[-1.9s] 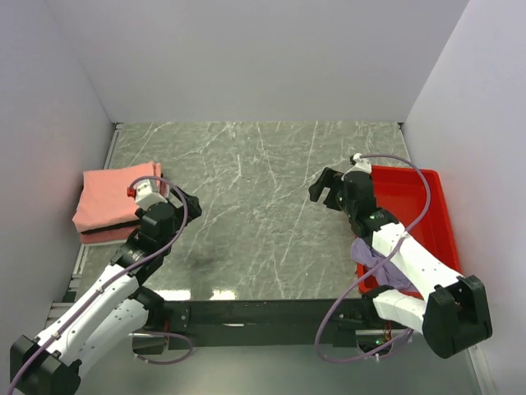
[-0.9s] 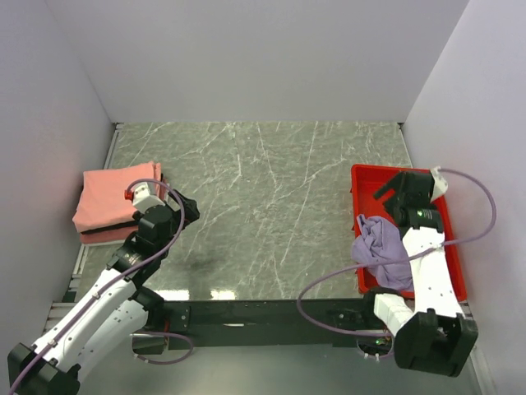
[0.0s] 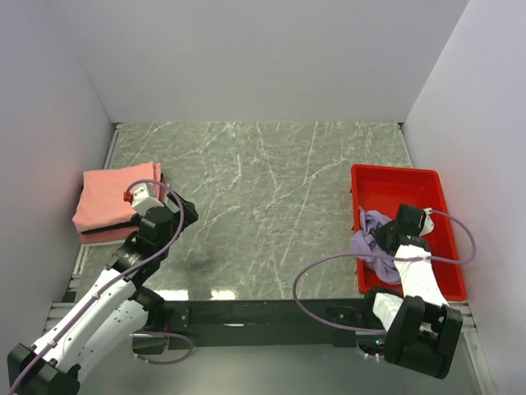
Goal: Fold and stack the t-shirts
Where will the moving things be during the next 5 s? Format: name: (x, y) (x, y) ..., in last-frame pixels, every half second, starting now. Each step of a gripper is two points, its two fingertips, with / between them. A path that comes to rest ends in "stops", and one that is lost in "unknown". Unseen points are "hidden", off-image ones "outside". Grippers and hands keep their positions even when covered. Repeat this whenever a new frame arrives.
purple t-shirt: (380, 247) (377, 225) (385, 200) (312, 172) (264, 212) stops
robot's left gripper: (168, 218)/(192, 204) (168, 218)/(192, 204) (168, 218)/(192, 204) (168, 218)/(192, 204) (168, 219)/(192, 205) (170, 228)/(193, 212) (189, 246)/(212, 231) (213, 258)/(235, 248) (229, 254)/(231, 253) (215, 244)/(215, 244) (194, 246)/(194, 246)
robot's right gripper: (375, 235)/(375, 236) (392, 212)/(392, 213) (396, 182)/(397, 183) (306, 142)/(308, 142) (270, 176)/(292, 172) (284, 194)/(307, 191) (288, 213)/(309, 210) (295, 216)/(319, 215) (302, 216)/(325, 216) stops

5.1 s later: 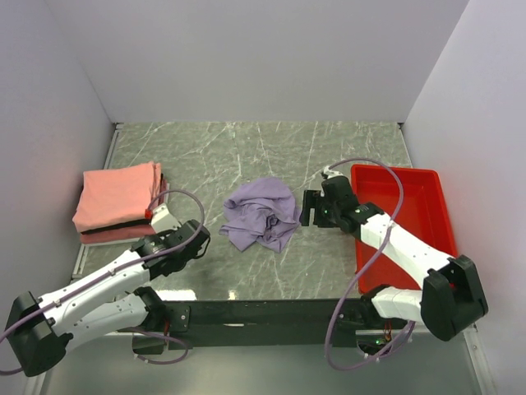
purple t-shirt: (263, 213) (263, 213) (263, 213) (263, 213) (262, 212) (261, 212) (258, 210) (251, 206) (242, 205) (230, 208) (228, 208)
robot's left gripper: (190, 246)/(190, 246) (203, 245)/(224, 234) (224, 245)/(241, 239) (236, 237)/(236, 237) (225, 239)/(225, 239) (218, 239)/(218, 239) (199, 228)/(199, 228) (177, 203)/(177, 203) (178, 185)/(178, 185) (173, 168)/(173, 168) (174, 169)/(174, 169)
robot's right gripper: (301, 219)/(323, 220) (304, 214)/(325, 218) (306, 211)/(327, 216) (304, 217)/(322, 221) (292, 217)/(306, 220) (296, 216)/(296, 216) (319, 187)/(319, 187) (332, 166)/(332, 166) (308, 166)/(308, 166) (253, 229)/(265, 221) (249, 223)/(258, 217)

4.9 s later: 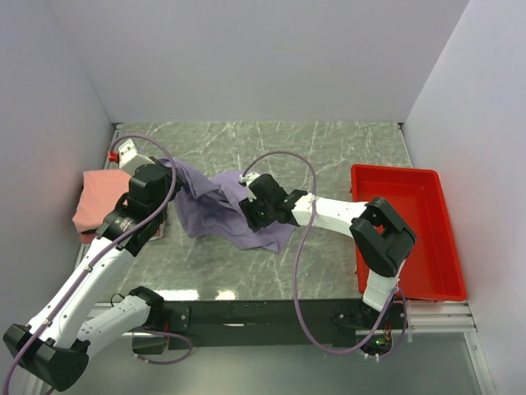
purple t-shirt: (228, 208) (229, 204) (231, 196) (218, 204) (219, 219) (239, 204) stops
robot's left gripper: (174, 169)/(174, 169) (169, 169)/(169, 169) (114, 119)/(114, 119) (4, 113)/(4, 113) (164, 88)/(165, 87) (188, 141)/(213, 132) (212, 251)/(239, 242) (218, 305)/(246, 298) (214, 316)/(241, 307) (216, 313)/(238, 305) (223, 305)/(233, 302)
robot's right gripper: (249, 226)/(260, 218) (265, 202)/(265, 202) (340, 121)/(340, 121) (428, 134)/(428, 134) (341, 176)/(341, 176) (325, 181)/(325, 181) (323, 180)/(323, 180) (322, 183)/(322, 183) stops

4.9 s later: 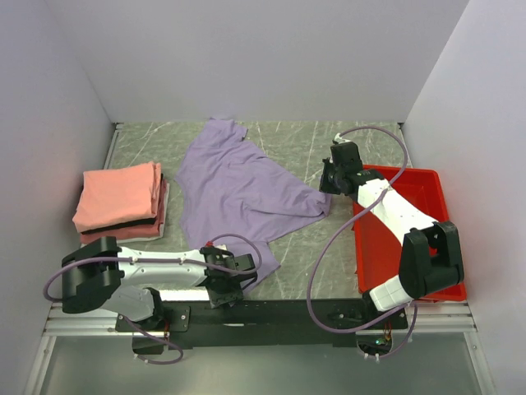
purple t-shirt: (239, 204) (239, 204) (239, 203) (239, 202) (241, 194) (256, 174) (221, 155) (229, 206) (243, 218) (246, 229) (247, 230)
robot's left gripper: (223, 306)/(236, 302) (225, 305)/(231, 303) (229, 293)/(229, 293) (227, 276)/(227, 276) (224, 242)/(224, 242) (197, 170)/(197, 170) (34, 67)/(34, 67) (5, 43)/(5, 43) (172, 77)/(173, 76) (178, 134)/(203, 127) (177, 152)/(201, 140)
robot's right gripper: (322, 187)/(322, 187) (321, 187)/(321, 187) (321, 187)/(321, 187) (320, 186)/(320, 186) (324, 175)/(324, 175) (336, 151)/(336, 151) (397, 114)/(397, 114) (409, 131)/(409, 131) (336, 137)/(336, 138) (320, 138)/(339, 144) (300, 171)/(320, 174)

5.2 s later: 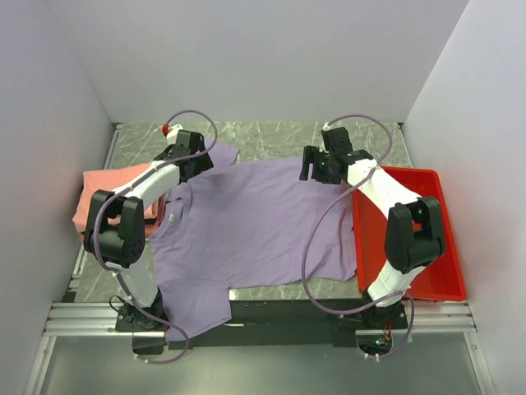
robot's left gripper: (180, 176)/(204, 165) (184, 186)/(207, 176) (182, 190)/(205, 179) (175, 197)/(198, 184) (172, 202)/(195, 188) (164, 208)/(188, 193) (163, 211)/(187, 196) (170, 213)/(193, 198) (173, 219)/(197, 206) stops
robot's right gripper: (301, 178)/(322, 181) (309, 164)/(330, 168) (320, 156)/(338, 157) (327, 163)/(338, 163) (331, 166)/(331, 166) (305, 169)/(305, 169) (260, 194)/(277, 190) (273, 185)/(288, 178) (272, 191)/(284, 183) (272, 193)/(282, 185) (269, 191)/(281, 185)

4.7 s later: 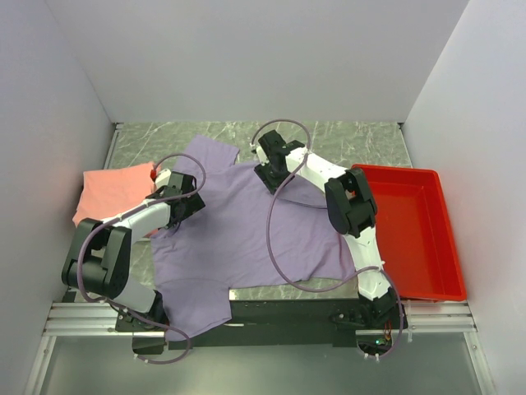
purple t-shirt: (244, 231) (244, 231) (244, 231) (244, 231) (244, 230) (246, 230) (247, 230) (247, 228) (247, 227) (248, 225) (248, 220)
robot's left gripper: (173, 220)/(196, 206) (173, 221)/(196, 207) (173, 221)/(196, 207) (172, 221)/(195, 207) (171, 221)/(194, 207) (170, 221)/(193, 207) (168, 220)/(191, 206) (172, 189)/(194, 174) (182, 184)/(204, 173) (181, 172)/(203, 162) (182, 164)/(204, 155)
robot's right gripper: (271, 193)/(282, 186) (266, 187)/(278, 183) (266, 188)/(277, 186) (275, 186)/(275, 186) (298, 169)/(298, 169) (329, 154)/(329, 154) (332, 152)/(348, 148) (312, 165)/(334, 165) (295, 180)/(317, 181) (293, 173)/(314, 173) (296, 166)/(316, 167)

